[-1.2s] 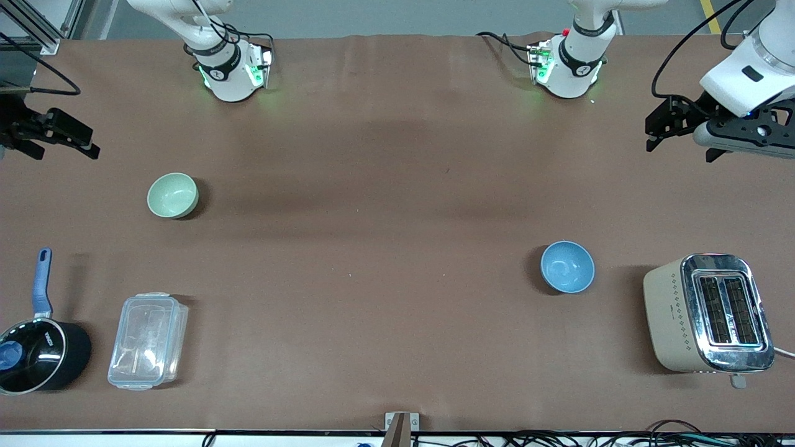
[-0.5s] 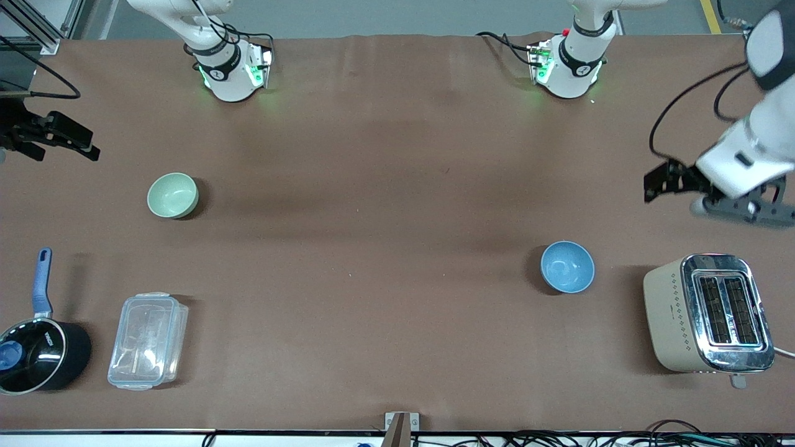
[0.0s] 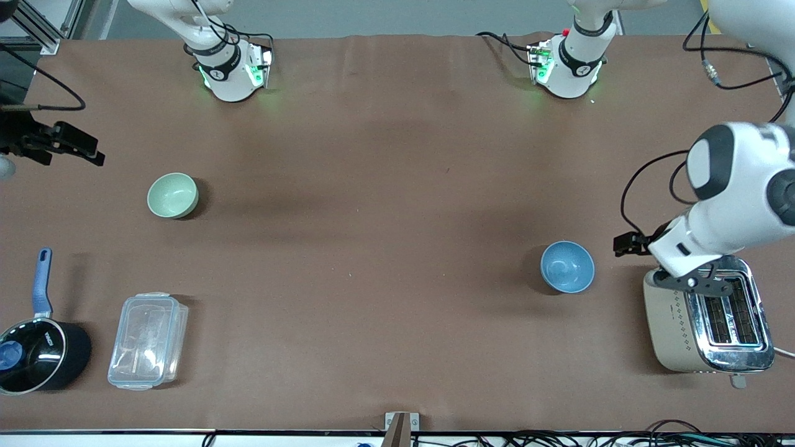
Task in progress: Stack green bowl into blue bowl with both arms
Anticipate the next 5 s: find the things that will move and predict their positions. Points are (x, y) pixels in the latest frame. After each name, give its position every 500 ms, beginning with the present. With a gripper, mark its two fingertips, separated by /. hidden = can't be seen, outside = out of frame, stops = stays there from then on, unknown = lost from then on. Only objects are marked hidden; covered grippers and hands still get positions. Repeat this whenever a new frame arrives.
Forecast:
green bowl: (173, 196) (173, 196) (173, 196) (173, 196) (174, 195) (174, 189) (171, 182) (219, 189) (292, 200) (354, 207) (374, 210)
blue bowl: (568, 267) (568, 267) (567, 267) (564, 268) (534, 265) (463, 247) (397, 224) (381, 219) stops
robot's left gripper: (619, 254)/(661, 260) (599, 275)/(634, 280) (581, 271)/(610, 276) (585, 272)/(589, 273) (564, 274)/(566, 275) (486, 248)/(488, 248) (417, 221)/(418, 220) (398, 217)/(405, 216) (424, 250)/(457, 243) (538, 241)/(584, 236) (601, 200)/(654, 201)
robot's right gripper: (53, 161)/(101, 162) (68, 188)/(107, 187) (113, 192)/(140, 190) (138, 195)/(160, 193) (151, 193)/(164, 192) (156, 190)/(157, 190) (144, 179)/(145, 179) (193, 184)/(194, 184) (271, 198)/(272, 198) (342, 199)/(343, 199) (352, 207)/(353, 207)

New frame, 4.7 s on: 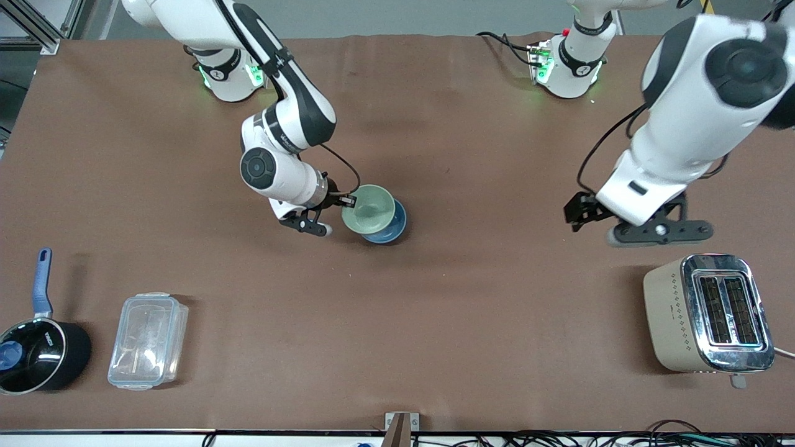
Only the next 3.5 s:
robot's left gripper: (575, 228)/(625, 226) (625, 176)/(679, 178) (642, 148)/(696, 151) (651, 143)/(704, 147) (638, 140)/(691, 146) (645, 144)/(699, 149) (651, 145)/(706, 150) (653, 144)/(708, 148)
robot's right gripper: (347, 203)/(348, 203) (359, 204)/(360, 204) (362, 205)/(364, 205) (357, 204)/(367, 207) (305, 215)/(334, 226) (186, 222)/(219, 229) (102, 188)/(142, 193) (74, 156)/(121, 158)

